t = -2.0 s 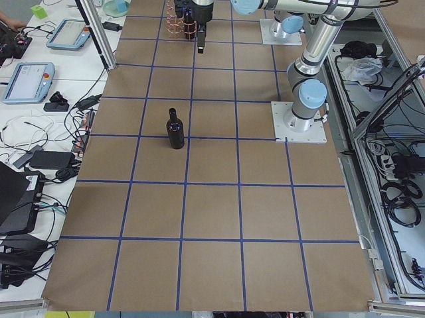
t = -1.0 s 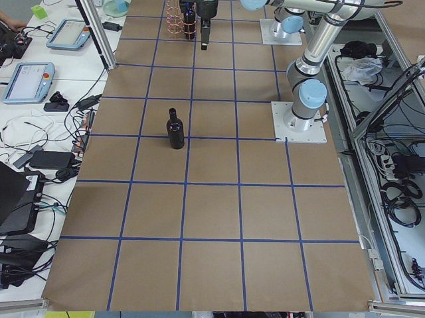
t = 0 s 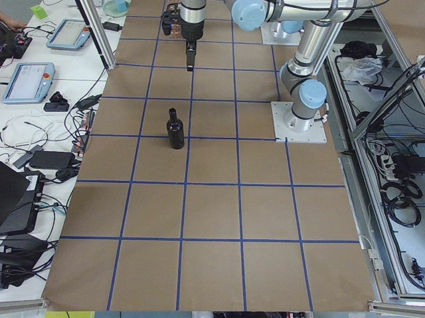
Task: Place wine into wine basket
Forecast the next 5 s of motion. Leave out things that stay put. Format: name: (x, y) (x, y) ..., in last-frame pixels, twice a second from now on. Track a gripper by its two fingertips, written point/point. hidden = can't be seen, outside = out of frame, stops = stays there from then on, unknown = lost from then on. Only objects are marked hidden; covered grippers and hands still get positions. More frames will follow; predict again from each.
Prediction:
dark wine bottle: (175, 131) (175, 131) (175, 131) (175, 131) (175, 130) (175, 128) (175, 127) (178, 106) (182, 81) (199, 62) (211, 57)
robot's left gripper: (188, 76)/(189, 59) (173, 104)/(174, 86) (169, 121)/(170, 104) (170, 125)/(171, 112) (172, 124)/(173, 112) (175, 122)/(175, 116) (175, 120)/(176, 114) (176, 99)/(176, 93) (183, 66)/(183, 61) (201, 49)/(202, 44) (214, 44)/(214, 40)

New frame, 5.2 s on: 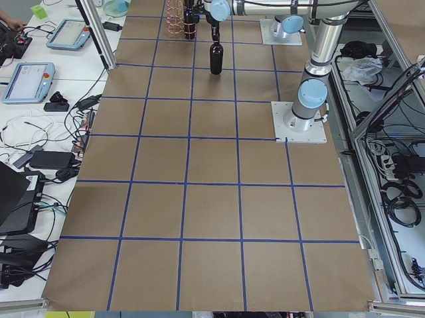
robot's left gripper: (217, 45)/(217, 41) (220, 44)/(220, 40) (221, 45)/(222, 40) (223, 46)/(223, 42) (222, 47)/(223, 43) (222, 47)/(223, 43) (219, 45)/(221, 33) (199, 38)/(199, 25) (185, 65)/(185, 50) (188, 83)/(187, 66) (188, 83)/(188, 67)
robot's right gripper: outside outside outside outside outside outside outside outside outside (212, 25)/(213, 15) (218, 42)/(219, 31)

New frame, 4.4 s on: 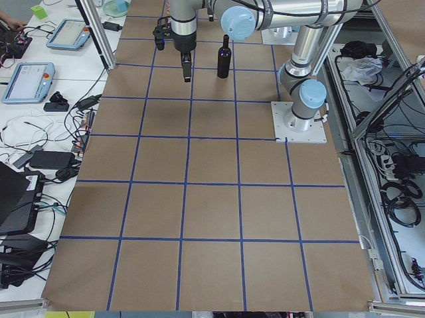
dark wine bottle: (224, 60) (224, 60) (224, 60) (224, 60) (224, 60) (223, 60) (223, 60) (222, 42) (219, 20) (209, 1) hidden
robot's left gripper: (187, 80)/(186, 64) (188, 83)/(187, 67) (189, 83)/(188, 67) (190, 83)/(189, 67) (191, 79)/(191, 63) (192, 68)/(192, 53) (194, 65)/(193, 50) (196, 66)/(195, 51) (197, 65)/(196, 50) stops
robot's right gripper: (210, 16)/(212, 7) (216, 39)/(218, 29) (221, 48)/(222, 38) (223, 47)/(223, 38) (225, 46)/(224, 39) (226, 46)/(226, 41) (226, 45)/(226, 42) (224, 27)/(223, 24) outside outside outside

